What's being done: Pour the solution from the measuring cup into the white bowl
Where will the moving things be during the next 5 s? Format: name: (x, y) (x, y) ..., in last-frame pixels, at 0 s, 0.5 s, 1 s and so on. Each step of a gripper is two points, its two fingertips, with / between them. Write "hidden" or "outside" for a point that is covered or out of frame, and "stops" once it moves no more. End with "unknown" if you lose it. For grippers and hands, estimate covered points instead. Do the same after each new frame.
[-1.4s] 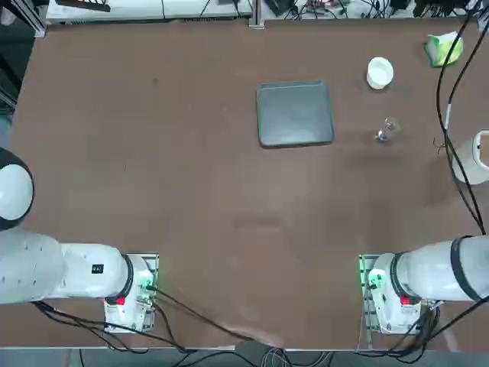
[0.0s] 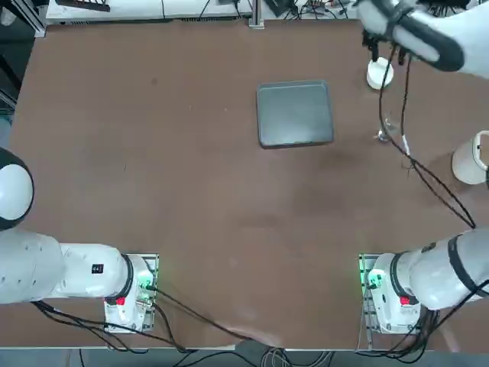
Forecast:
right gripper: (374, 61)/(401, 64) (374, 80)/(394, 89) (374, 98)/(386, 113) (374, 117)/(379, 138) (379, 117)/(383, 138) (384, 118)/(385, 139) (386, 119)/(387, 140) (388, 119)/(389, 140) (388, 120)/(390, 140) (387, 122)/(389, 139) (384, 113)/(387, 127)

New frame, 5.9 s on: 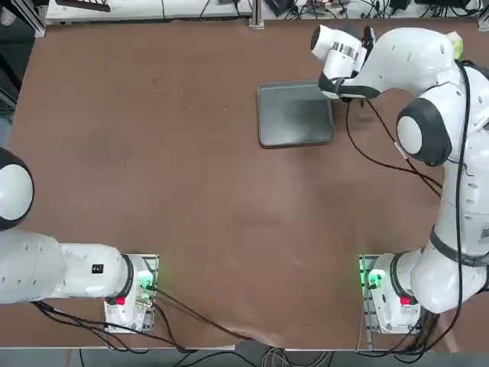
small clear measuring cup: hidden hidden hidden hidden (378, 73) (377, 73) (377, 72) (379, 70) (382, 69) (385, 68) (387, 64)
right gripper: (378, 76)/(382, 92) (378, 68)/(382, 83) (378, 62)/(382, 77) (376, 63)/(381, 78) (374, 65)/(379, 79) (371, 67)/(379, 81) (370, 65)/(380, 79) (373, 63)/(384, 77) (376, 63)/(387, 78) (378, 63)/(390, 78) (381, 57)/(391, 74)

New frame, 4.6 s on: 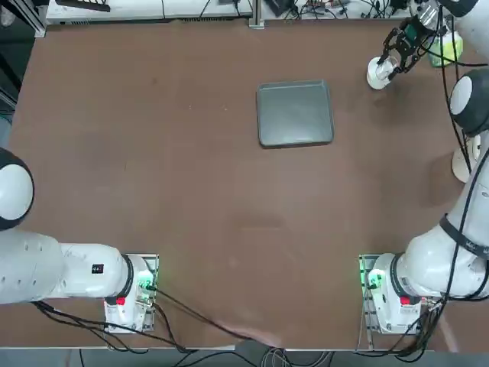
small clear measuring cup: (386, 68) (388, 63) (387, 66) (383, 70) hidden hidden hidden hidden (393, 131) stops
right gripper: (379, 63)/(390, 78) (381, 55)/(391, 73) (382, 60)/(392, 76) (381, 65)/(391, 79) (386, 77)/(396, 92) (390, 107)/(397, 123) (391, 119)/(397, 135) (392, 122)/(397, 140) (390, 124)/(395, 143) (383, 124)/(387, 143) (376, 123)/(379, 144)

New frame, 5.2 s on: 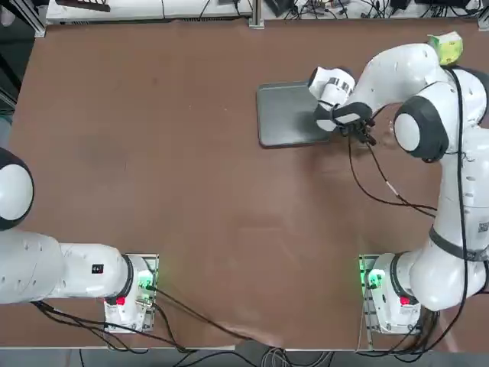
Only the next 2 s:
right gripper: (372, 122)/(375, 144) (367, 100)/(377, 116) (374, 79)/(389, 89) (392, 59)/(413, 64) (411, 39)/(437, 38)

